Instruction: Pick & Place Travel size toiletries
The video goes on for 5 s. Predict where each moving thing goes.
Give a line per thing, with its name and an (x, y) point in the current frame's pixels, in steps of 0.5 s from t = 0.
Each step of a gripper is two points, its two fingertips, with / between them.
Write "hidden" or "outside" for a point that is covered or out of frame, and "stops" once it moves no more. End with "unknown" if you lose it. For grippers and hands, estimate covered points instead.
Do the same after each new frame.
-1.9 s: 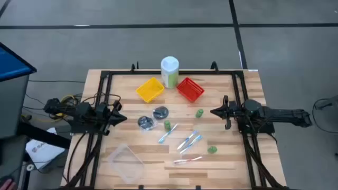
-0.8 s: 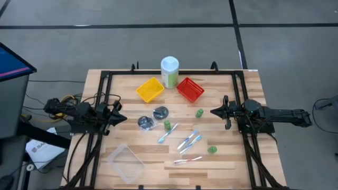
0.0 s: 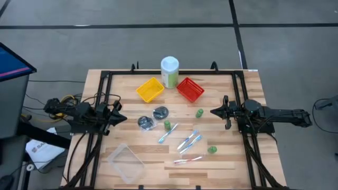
robot's left gripper: (127, 118)/(127, 119) (127, 118)/(126, 119) (126, 118)/(126, 118) (125, 117)/(125, 117) (109, 96)/(109, 96) (136, 104)/(134, 108) (148, 110)/(150, 118) (146, 114)/(148, 121) (146, 112)/(149, 118) (148, 114)/(150, 120) (148, 118)/(148, 119)

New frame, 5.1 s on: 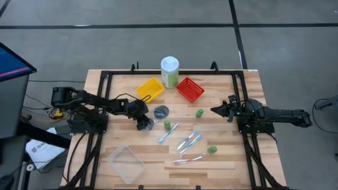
dark round item in clear wrapper: (147, 123) (148, 114) (149, 95) (149, 86) (150, 84) (150, 87) (151, 90) stops
robot's left gripper: (148, 119)/(148, 119) (150, 111)/(150, 112) (145, 80)/(145, 80) (147, 78)/(147, 78) (148, 81)/(148, 81) (147, 82)/(149, 82) (153, 82)/(158, 86) (153, 105)/(157, 112) (149, 108)/(154, 114) (152, 111)/(157, 116) (153, 111)/(158, 116)

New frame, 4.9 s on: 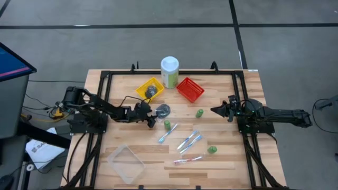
dark round item in clear wrapper: (163, 111) (162, 109) (166, 111) (156, 87) (150, 87) (150, 90) stops
robot's left gripper: (153, 111)/(158, 116) (155, 113)/(156, 114) (158, 113)/(158, 113) (148, 90)/(148, 90) (143, 90)/(143, 90) (143, 92)/(144, 92) (142, 88)/(146, 91) (135, 79)/(138, 82) (132, 90)/(132, 90) (135, 98)/(135, 98) (136, 99)/(136, 99)
robot's right gripper: (211, 109)/(211, 109) (211, 109)/(211, 109) (211, 109)/(211, 109) (211, 109)/(211, 109) (211, 109)/(211, 109) (211, 109)/(211, 109) (211, 109)/(211, 109) (213, 102)/(212, 100) (213, 99)/(213, 95) (200, 110)/(201, 103) (199, 115)/(200, 108)

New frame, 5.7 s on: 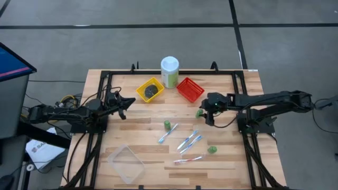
small green bottle: (199, 113) (199, 113) (196, 111) (188, 88) hidden hidden hidden (188, 83) (187, 84) (189, 84) hidden
robot's right gripper: (198, 115)/(199, 108) (198, 114)/(198, 110) (194, 109)/(195, 106) (187, 77)/(189, 74) (184, 80)/(185, 78) (183, 80)/(185, 78) (185, 80)/(186, 78) (187, 81)/(188, 79) (185, 82)/(187, 80) (186, 80)/(188, 79) (184, 82)/(186, 81)

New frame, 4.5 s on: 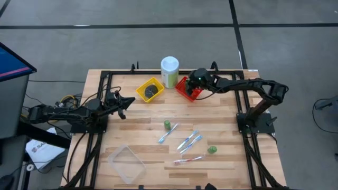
robot's right gripper: (186, 80)/(188, 79) (184, 82)/(186, 81) (184, 83)/(187, 80) (183, 84)/(188, 78) (188, 84)/(192, 77) (213, 123)/(214, 116) (218, 148)/(217, 138) (215, 153)/(214, 143) stops

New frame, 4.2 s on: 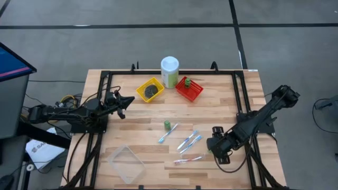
small green bottle: (212, 150) (212, 150) (212, 150) (212, 150) (206, 130) (200, 110) (196, 98) hidden hidden hidden hidden
robot's right gripper: (214, 154)/(212, 144) (213, 153)/(212, 144) (213, 152)/(212, 145) (213, 152)/(213, 146) (213, 150)/(213, 147) (208, 127)/(208, 124) (196, 87)/(197, 84) (194, 87)/(194, 85) (189, 90)/(189, 87) (186, 90)/(186, 87) (185, 88)/(184, 85)

